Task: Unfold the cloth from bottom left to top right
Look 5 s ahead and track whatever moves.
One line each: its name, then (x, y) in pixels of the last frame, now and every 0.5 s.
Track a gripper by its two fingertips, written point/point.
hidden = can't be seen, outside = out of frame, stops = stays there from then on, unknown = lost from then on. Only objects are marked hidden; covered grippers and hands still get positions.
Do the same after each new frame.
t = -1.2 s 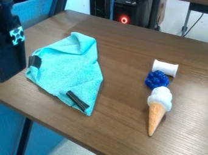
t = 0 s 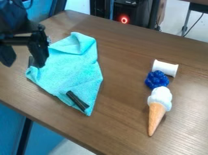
turquoise cloth with black tape: (69, 71) (69, 71) (69, 71) (69, 71) (69, 71) (66, 71) (64, 71) (64, 71) (69, 70) (81, 70) (86, 69)
black robot gripper: (9, 66)/(41, 67) (13, 64)/(43, 64) (16, 62)/(46, 61) (17, 64)/(45, 62) (16, 68)/(43, 66) (20, 68)/(38, 67) (28, 65)/(35, 65) (40, 54)/(46, 54) (71, 37)/(77, 36) (100, 27)/(106, 26) (119, 28)/(123, 26)

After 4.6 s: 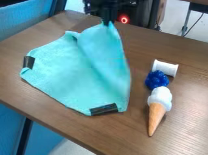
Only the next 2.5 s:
turquoise cloth with black tape: (84, 70) (87, 69) (90, 68) (93, 68) stops
black robot gripper: (106, 25)/(111, 24) (122, 28)/(126, 27) (135, 31)/(139, 29) (144, 34)/(149, 32) (147, 34)/(159, 31) (139, 30)/(160, 28)

